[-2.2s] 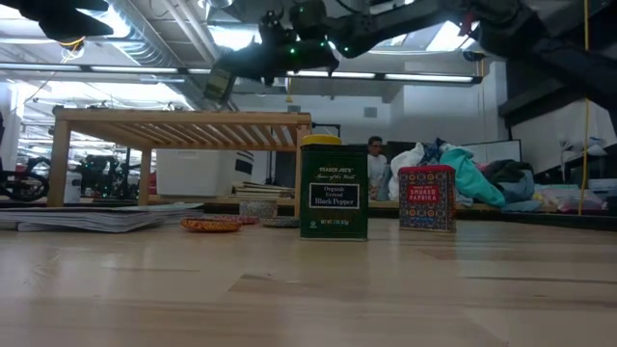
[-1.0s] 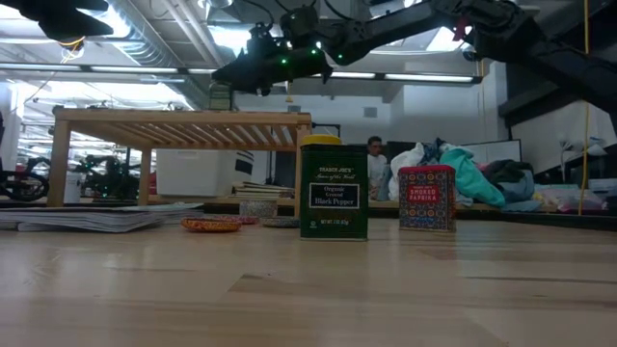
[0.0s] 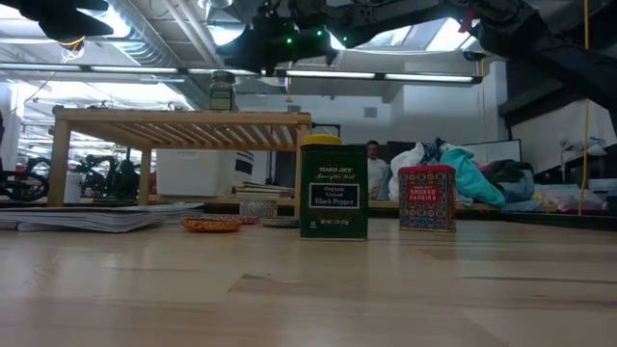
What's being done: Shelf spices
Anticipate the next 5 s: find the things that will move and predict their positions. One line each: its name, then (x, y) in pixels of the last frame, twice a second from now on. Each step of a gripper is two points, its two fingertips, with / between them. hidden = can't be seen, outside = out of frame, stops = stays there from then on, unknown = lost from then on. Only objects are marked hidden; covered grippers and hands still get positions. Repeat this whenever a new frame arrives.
robot's right gripper: (222, 38)/(231, 51) (250, 18)/(255, 33) (295, 49)/(298, 68) (334, 19)/(336, 36) outside (422, 0)/(427, 8) (387, 61)/(398, 76) (359, 92)/(367, 111) (335, 120)/(341, 142) (321, 137)/(326, 160) (314, 149)/(318, 171)

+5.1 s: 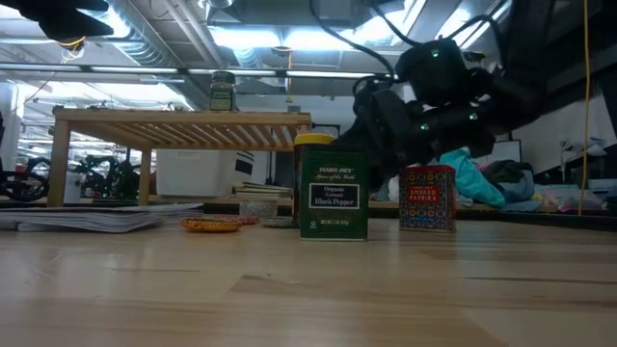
spice jar with yellow lid: (313, 181) (313, 180) (310, 175) (310, 154) (315, 113) (311, 76) (292, 62) (274, 75) (266, 85) (262, 93) (262, 94)
robot's right gripper: (309, 151)/(313, 173) (299, 159)/(303, 182) (299, 159)/(302, 176) (297, 134)/(297, 155) (301, 92)/(300, 116) (310, 49)/(311, 70) (288, 22)/(292, 35) (261, 63)/(266, 73) (252, 71)/(257, 80) (254, 76)/(260, 85) (253, 75)/(262, 87)

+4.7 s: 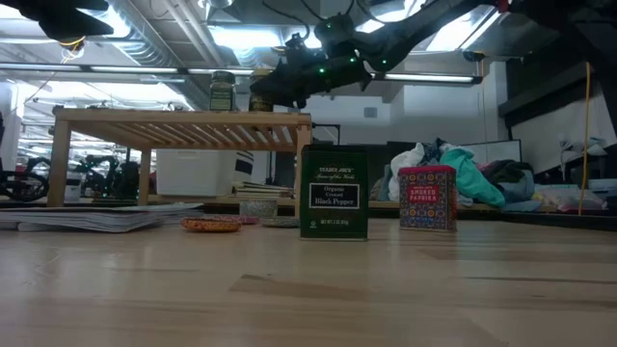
robot's left gripper: (115, 33)/(109, 13) (115, 33)/(109, 13) (115, 33)/(109, 13) (115, 33)/(109, 13) (115, 33)/(109, 13) (117, 24)/outside (145, 90)/(146, 52) (204, 109)/(189, 66) (225, 134)/(207, 111) (272, 168)/(265, 151) (305, 154)/(305, 138)
robot's right gripper: (254, 77)/(261, 88) (252, 65)/(260, 79) (255, 48)/(263, 63) (298, 17)/(299, 39) outside outside outside outside outside outside/(492, 4) outside/(488, 4)

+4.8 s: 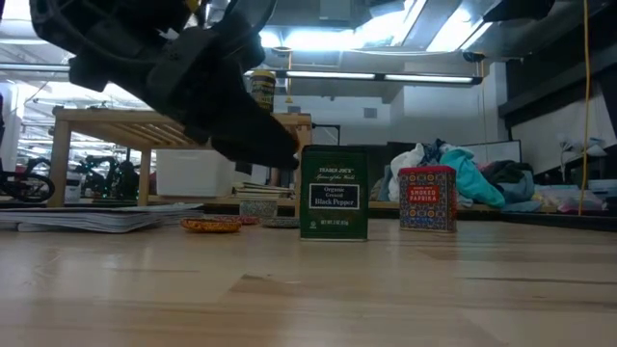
green black pepper tin: (334, 193) (334, 193) (334, 193) (323, 146) (311, 87) (276, 34) (170, 14) (129, 31) (111, 27) (99, 24) (112, 24)
robot's left gripper: (296, 162)/(291, 147) (308, 155)/(310, 135) (333, 168)/(336, 145) (338, 166)/(341, 154) (340, 146)/(341, 138) (276, 6)/outside (168, 3)/outside (129, 20)/(128, 17) (99, 9)/(95, 4) (102, 16)/(96, 9) (124, 3)/outside
robot's right gripper: outside/(491, 9) outside/(487, 3) outside/(487, 3) outside/(487, 2) outside/(487, 3) outside/(487, 2) outside/(486, 1) outside outside outside outside

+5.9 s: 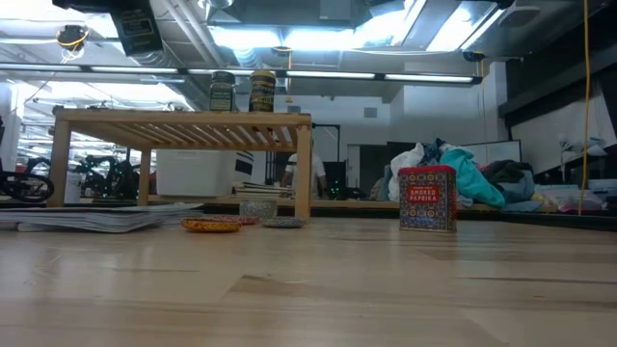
green black pepper tin: (135, 24) (122, 9) (129, 2) (166, 21) (216, 43) (195, 45) (155, 59) (151, 76) (164, 78) (171, 84) (171, 90)
robot's left gripper: (137, 11)/(136, 10) outside outside (160, 1)/outside (221, 30)/(221, 27) (194, 35)/(194, 31) (155, 56)/(153, 53) (152, 69)/(150, 67) (170, 65)/(168, 63) (174, 72)/(173, 68) (172, 84)/(171, 79)

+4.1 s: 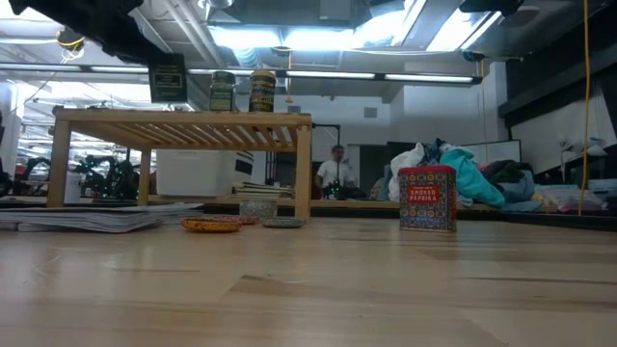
green black pepper tin: (168, 78) (172, 86) (171, 91) stops
robot's left gripper: (170, 68)/(169, 65) (174, 75)/(173, 71) (172, 83)/(172, 77) (172, 85)/(172, 76) (179, 67)/(180, 59) outside outside outside outside outside outside
robot's right gripper: outside outside outside outside outside outside outside outside outside/(465, 46) (522, 100)/(516, 123) (477, 147)/(478, 170)

